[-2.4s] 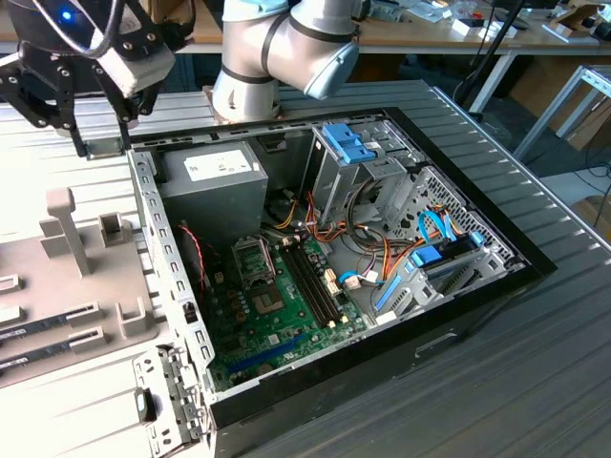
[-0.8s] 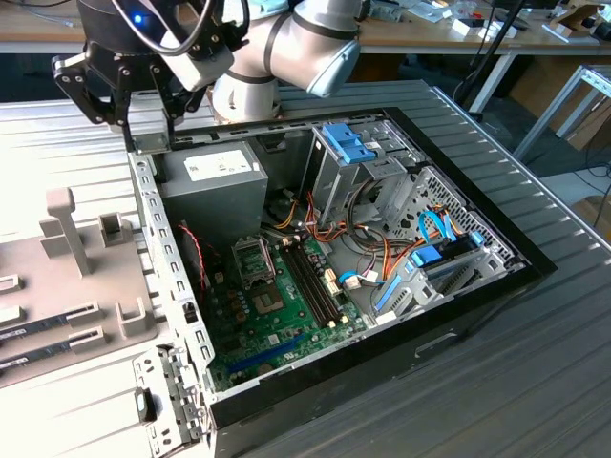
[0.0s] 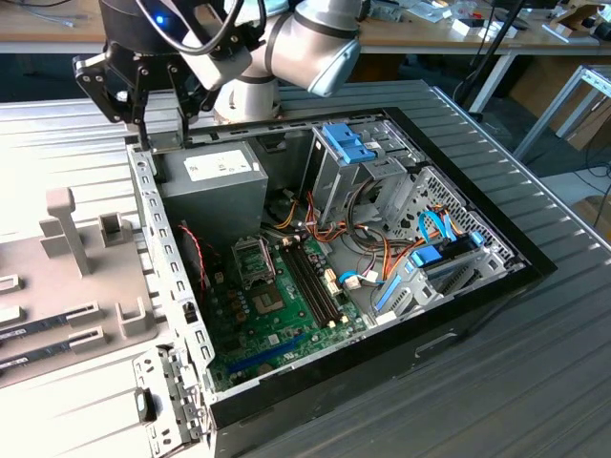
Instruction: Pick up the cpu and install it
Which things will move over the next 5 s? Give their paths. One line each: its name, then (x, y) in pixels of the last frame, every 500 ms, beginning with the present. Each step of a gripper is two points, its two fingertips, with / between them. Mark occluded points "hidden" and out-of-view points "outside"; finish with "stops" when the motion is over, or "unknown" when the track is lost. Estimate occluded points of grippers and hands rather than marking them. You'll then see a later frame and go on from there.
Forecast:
square silver CPU chip: (165, 142) (173, 142) (180, 141) (187, 141) (194, 141) (201, 140) (209, 140) (217, 142) (223, 145) (228, 149) (232, 151)
gripper: (180, 138)/(146, 143) (187, 138)/(154, 143) (195, 137)/(162, 142) (203, 137)/(170, 141) (212, 136)/(180, 141) (217, 137)/(185, 141) (223, 137)/(191, 142) (230, 138)/(199, 143) (237, 142)/(206, 147) (242, 145)/(211, 150) (245, 148)/(214, 153)

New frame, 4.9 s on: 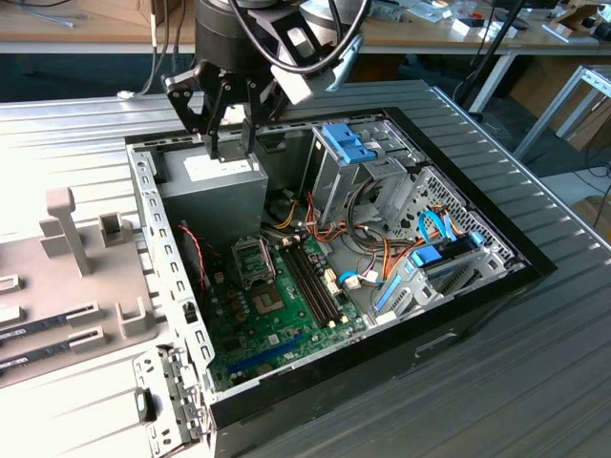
square silver CPU chip: (231, 151) (234, 152) (238, 153) (243, 155) (245, 156) (247, 157) (249, 158) (249, 160) stops
gripper: (244, 147)/(214, 152) (248, 149)/(218, 154) (252, 150)/(221, 156) (256, 151)/(226, 156) (260, 152)/(230, 157) (261, 153)/(232, 158) (262, 154)/(232, 159) (262, 156)/(233, 161) stops

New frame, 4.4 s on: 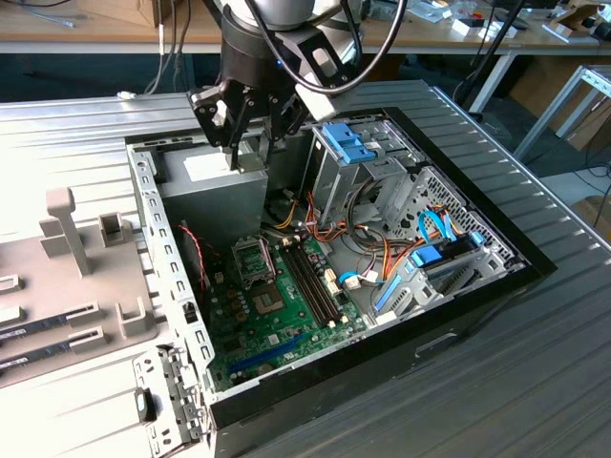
gripper: (263, 158)/(234, 163) (263, 159)/(234, 164) (264, 160)/(235, 166) (265, 161)/(236, 167) (265, 163)/(236, 169) (264, 165)/(236, 170) (264, 166)/(236, 172) stops

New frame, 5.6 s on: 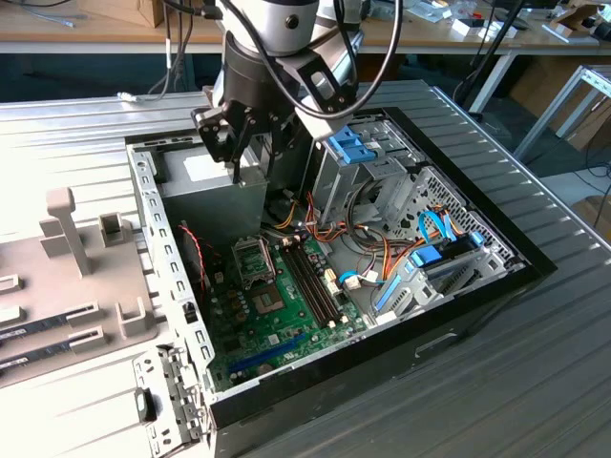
square silver CPU chip: (252, 176) (252, 176) (251, 177) (252, 180) (255, 184) (257, 188) (259, 192) (262, 197) (264, 204) (266, 210) (268, 213)
gripper: (264, 171)/(236, 177) (264, 172)/(236, 178) (264, 173)/(236, 179) (265, 175)/(237, 181) (265, 173)/(237, 178) (267, 174)/(238, 180) (271, 184)/(242, 190) (273, 192)/(245, 198) (275, 198)/(247, 205) (278, 206)/(250, 213) (280, 210)/(251, 217)

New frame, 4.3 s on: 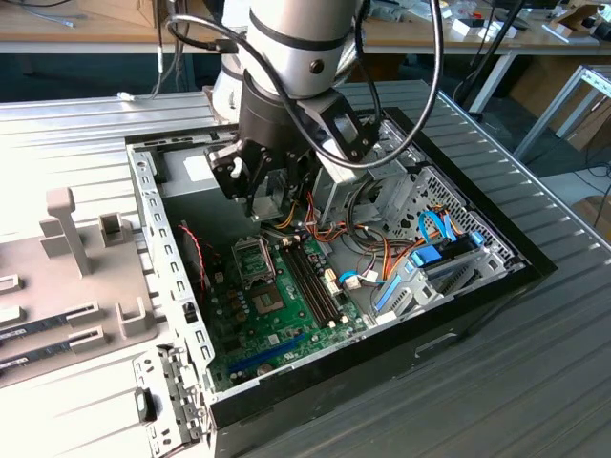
square silver CPU chip: (265, 208) (267, 212) (268, 216) (270, 220) (273, 221) (277, 221) (278, 222) (280, 223) (282, 223) stops
gripper: (277, 203)/(248, 209) (279, 209)/(251, 216) (281, 212)/(252, 219) (281, 215)/(252, 222) (284, 215)/(255, 222) (288, 215)/(260, 222) (291, 216)/(263, 223) (292, 216)/(265, 223) stops

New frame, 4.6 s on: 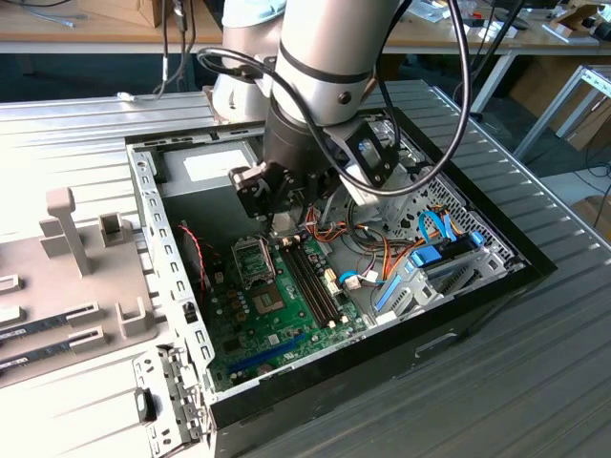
square silver CPU chip: (284, 224) (285, 225) (286, 225) (287, 226) (289, 226) (291, 226) (293, 226) (295, 226) (298, 226) (300, 226) (303, 226)
gripper: (294, 218)/(267, 225) (296, 219)/(268, 226) (296, 220)/(269, 227) (298, 220)/(271, 227) (299, 221)/(272, 228) (301, 221)/(274, 228) (303, 221)/(277, 228) (305, 221)/(279, 228) (308, 221)/(282, 228) (311, 222)/(285, 228) (313, 221)/(287, 228)

